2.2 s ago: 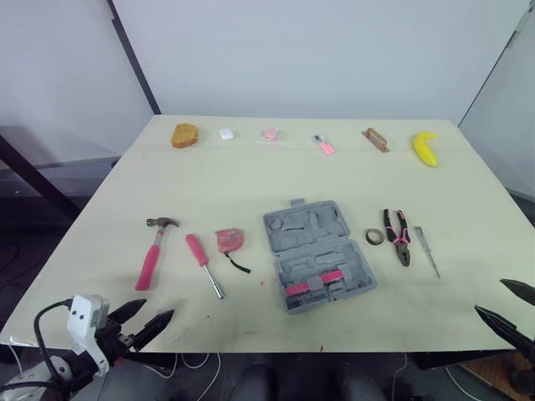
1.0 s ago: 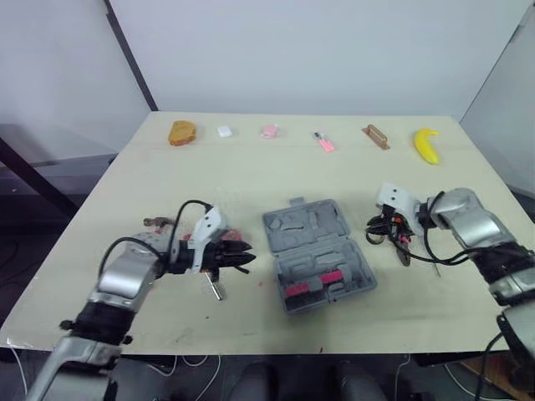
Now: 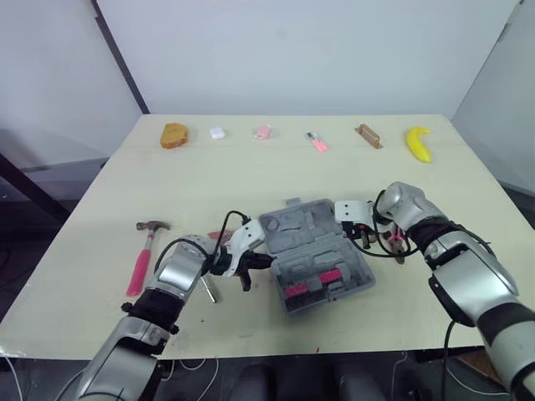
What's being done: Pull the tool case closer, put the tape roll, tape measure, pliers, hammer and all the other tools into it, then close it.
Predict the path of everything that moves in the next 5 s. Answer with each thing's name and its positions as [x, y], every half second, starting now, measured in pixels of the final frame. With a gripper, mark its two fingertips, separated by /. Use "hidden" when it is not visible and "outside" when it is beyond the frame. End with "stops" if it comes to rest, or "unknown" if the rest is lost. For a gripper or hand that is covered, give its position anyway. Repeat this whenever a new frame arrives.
grey plastic tool case: [316, 255] [314, 260] [315, 268] [318, 276] [320, 281] [322, 284] [322, 291] [321, 298] [321, 305] [322, 308] [322, 310]
left gripper: [276, 258]/[272, 264] [274, 258]/[269, 264] [274, 264]/[268, 268] [278, 269]/[271, 273] [280, 272]/[273, 277] [280, 276]/[273, 280] [279, 282]/[272, 286] [277, 289]/[271, 294] [275, 296]/[269, 301] [276, 299]/[269, 304] [276, 301]/[270, 307]
right gripper: [344, 231]/[346, 236] [346, 242]/[347, 246] [351, 255]/[350, 259] [357, 267]/[354, 270] [360, 272]/[357, 275] [362, 275]/[358, 278] [363, 281]/[359, 284] [363, 288]/[360, 292] [364, 296]/[361, 299] [365, 299]/[362, 302] [366, 300]/[362, 303]

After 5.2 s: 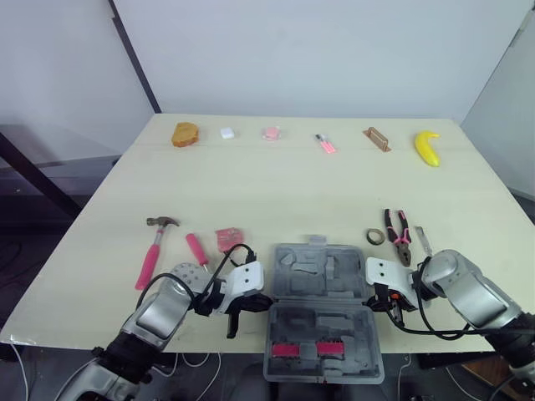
black tape roll: [374, 236] [374, 236] [374, 236] [374, 236] [374, 236] [374, 236] [374, 236] [374, 236] [343, 243] [304, 251] [281, 256]
left gripper: [277, 302]/[270, 307] [244, 294]/[248, 303] [212, 287]/[226, 299] [161, 293]/[187, 308] [186, 264]/[210, 280] [237, 242]/[251, 274] [239, 243]/[251, 279] [240, 245]/[251, 283] [227, 251]/[238, 287] [210, 259]/[223, 290] [203, 260]/[217, 289]
right gripper: [366, 301]/[363, 304] [393, 293]/[385, 302] [420, 286]/[408, 300] [476, 292]/[451, 317] [475, 267]/[452, 292] [391, 208]/[380, 239] [381, 218]/[375, 239] [371, 228]/[370, 239] [339, 237]/[339, 246] [301, 247]/[301, 255] [277, 253]/[278, 261]

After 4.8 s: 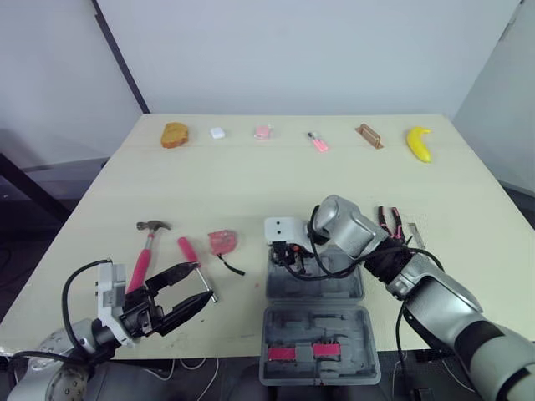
left gripper: [200, 263]/[213, 292] [208, 256]/[224, 284] [209, 255]/[225, 283] [208, 256]/[224, 284] [209, 257]/[224, 286] [209, 259]/[223, 288] [210, 259]/[224, 289] [210, 260]/[226, 288] [205, 263]/[225, 283] [169, 279]/[199, 289] [179, 262]/[213, 268]
right gripper: [278, 252]/[278, 261] [277, 254]/[278, 263] [276, 251]/[276, 262] [276, 247]/[273, 262] [276, 247]/[273, 262] [276, 247]/[273, 262] [275, 250]/[273, 262] [280, 250]/[279, 260] [309, 238]/[307, 249] [439, 283]/[417, 298] [423, 264]/[404, 292]

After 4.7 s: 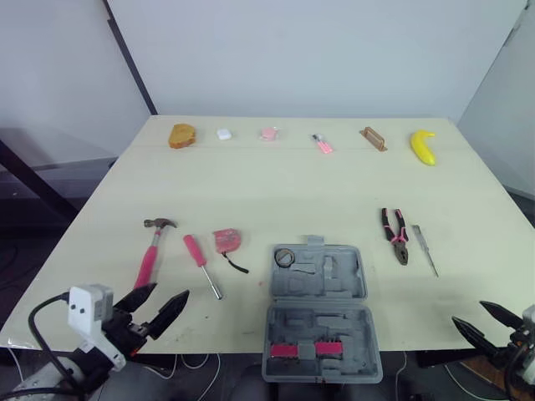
pink tape measure: [227, 241] [230, 239] [230, 239] [230, 239] [230, 239] [230, 239] [231, 241] [233, 263] [236, 291] [237, 306] [235, 304]
left gripper: [156, 283]/[189, 291] [194, 247]/[228, 253] [198, 252]/[233, 256] [202, 256]/[238, 258] [208, 260]/[242, 259] [223, 261]/[239, 257] [230, 263]/[236, 262] [228, 285]/[232, 286] [224, 311]/[226, 315] [218, 322]/[223, 332] [212, 300]/[218, 325]
right gripper: [480, 302]/[452, 317] [385, 240]/[371, 276] [376, 243]/[366, 283] [368, 246]/[360, 289] [361, 247]/[356, 293] [360, 244]/[355, 291] [361, 245]/[357, 292] [364, 248]/[361, 296] [367, 251]/[365, 300] stops

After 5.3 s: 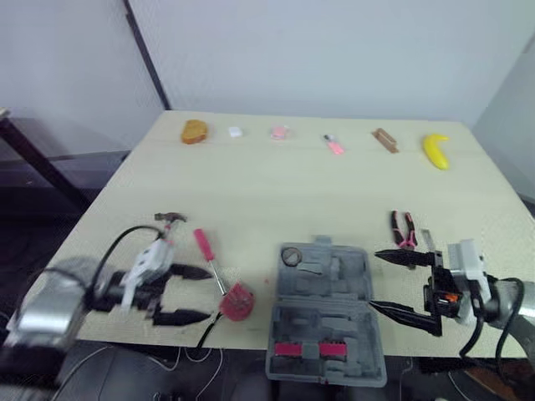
pink tape measure: [235, 304] [235, 304] [235, 304] [235, 304] [242, 290] [257, 270] [296, 259] [305, 263] [358, 273] [406, 284] [395, 288]
left gripper: [212, 276]/[211, 316] [244, 276]/[223, 314] [249, 288]/[223, 322] [249, 291]/[224, 321] [248, 278]/[238, 307] [257, 256]/[261, 288] [295, 245]/[300, 279] [309, 242]/[314, 282] [297, 245]/[302, 288] [271, 255]/[275, 299] [263, 264]/[263, 311]
right gripper: [374, 254]/[369, 302] [378, 254]/[370, 304] [376, 264]/[370, 317] [366, 261]/[368, 321] [358, 255]/[354, 308] [340, 250]/[329, 287] [305, 261]/[297, 266] [307, 261]/[301, 261] [359, 269]/[354, 266] [405, 280]/[401, 276] [407, 279]/[400, 289]

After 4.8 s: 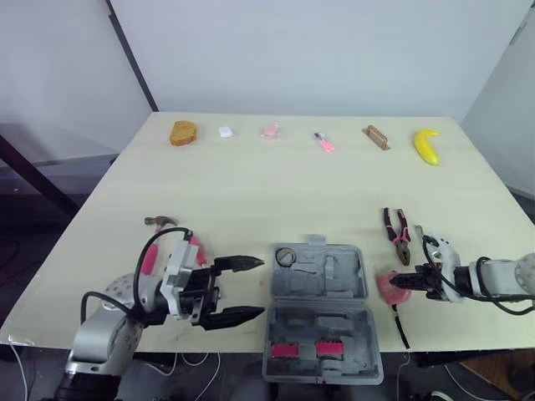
pink tape measure: [394, 287] [398, 290] [398, 290] [398, 290] [397, 287] [384, 265] [360, 261] [348, 261] stops
left gripper: [264, 262]/[265, 309] [261, 267]/[260, 313] [260, 261]/[258, 307] [263, 263]/[262, 310] [262, 263]/[262, 310] [260, 257]/[264, 300] [248, 254]/[257, 292] [244, 252]/[255, 288] stops
right gripper: [394, 284]/[390, 281] [427, 272]/[415, 302] [402, 271]/[401, 309] [397, 272]/[398, 309] [390, 271]/[391, 305] [376, 249]/[380, 282] [354, 249]/[358, 277] [342, 249]/[345, 276] [339, 247]/[338, 274] [340, 241]/[334, 268] [344, 236]/[337, 257]

